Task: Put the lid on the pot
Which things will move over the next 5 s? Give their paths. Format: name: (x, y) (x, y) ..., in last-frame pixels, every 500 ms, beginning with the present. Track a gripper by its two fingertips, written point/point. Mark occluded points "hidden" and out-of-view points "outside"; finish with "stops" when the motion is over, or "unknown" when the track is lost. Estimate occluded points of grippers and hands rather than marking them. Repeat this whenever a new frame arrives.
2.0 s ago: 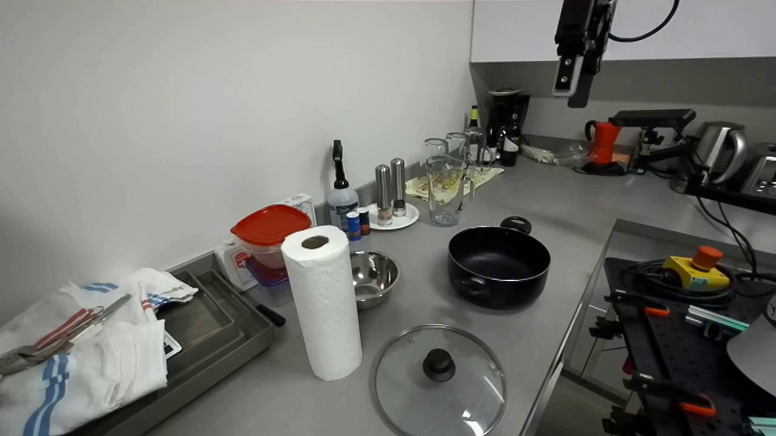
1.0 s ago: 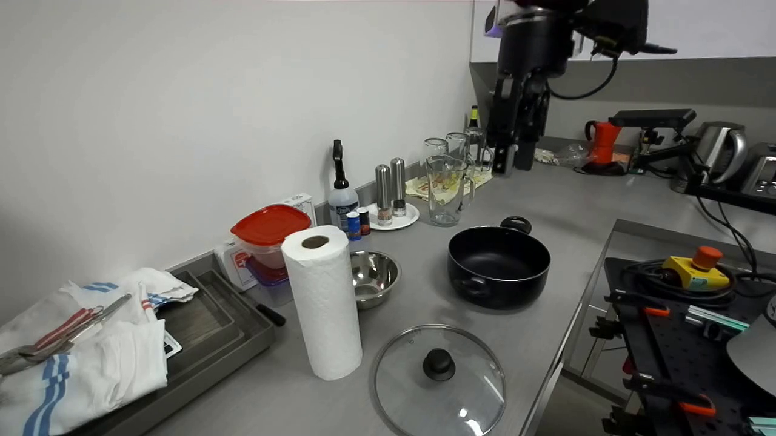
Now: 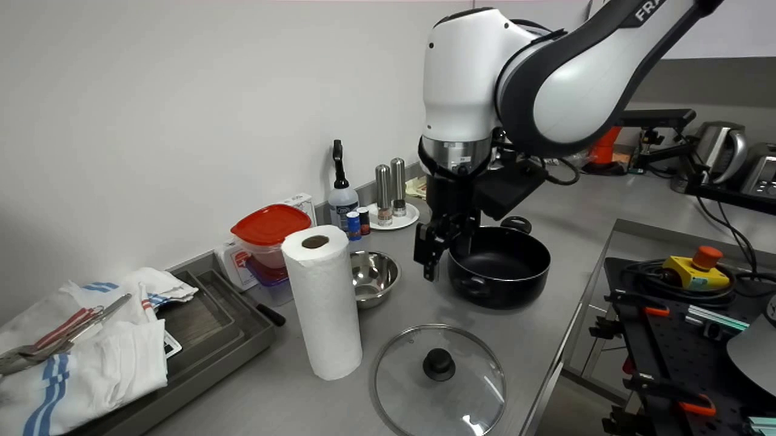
glass lid with black knob: (439, 380) (439, 380) (439, 380) (439, 380) (439, 380) (439, 380) (439, 380) (439, 381) (438, 379) (433, 356) (427, 334)
gripper: (460, 254)/(431, 278) (445, 281)/(416, 308) (443, 308)/(416, 338) (449, 326)/(423, 357) (453, 338)/(427, 370) (454, 342)/(428, 373) (451, 347)/(428, 375) (447, 356)/(434, 372) (447, 355)/(433, 371) (439, 337)/(425, 354) (437, 308)/(423, 324)

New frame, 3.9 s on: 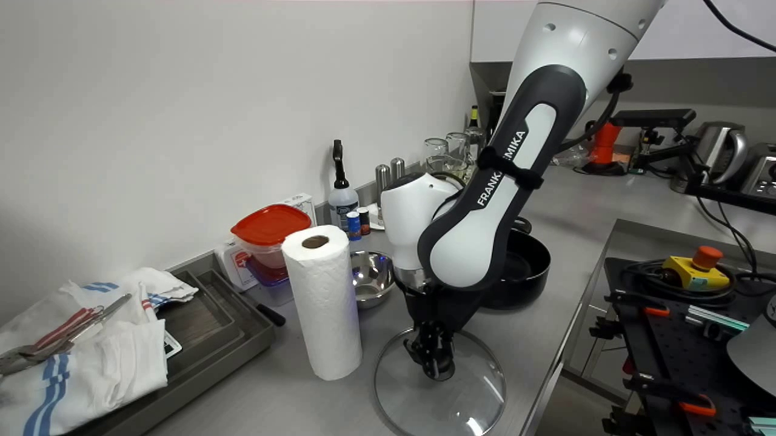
glass lid with black knob: (439, 381) (433, 359) (428, 337) (426, 310) (430, 273) (439, 251) (449, 247) (457, 246) (464, 245) (471, 245) (478, 245)
gripper: (447, 355)/(434, 372) (440, 341)/(426, 357) (437, 312)/(423, 329) (438, 281)/(422, 295) (441, 247)/(424, 256) (450, 232)/(433, 238) (460, 230)/(441, 235) (469, 227)/(451, 230) (476, 227)/(458, 229) (482, 231)/(463, 231) (489, 235)/(470, 234)

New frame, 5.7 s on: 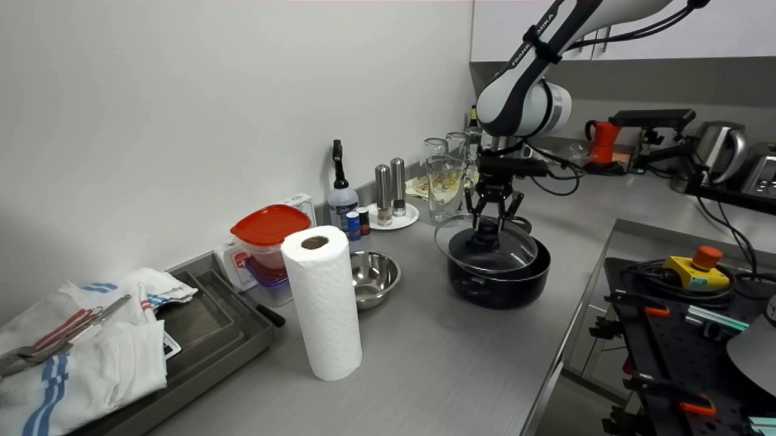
glass lid with black knob: (486, 243) (494, 243) (499, 246) (501, 249) (500, 250) (499, 251) (497, 249) stops
gripper: (497, 232)/(478, 230) (506, 232)/(487, 230) (510, 235)/(491, 233) (511, 237)/(492, 236) (510, 240)/(491, 238) (509, 239)/(490, 238) (507, 238)/(488, 237) (504, 237)/(486, 235) stops

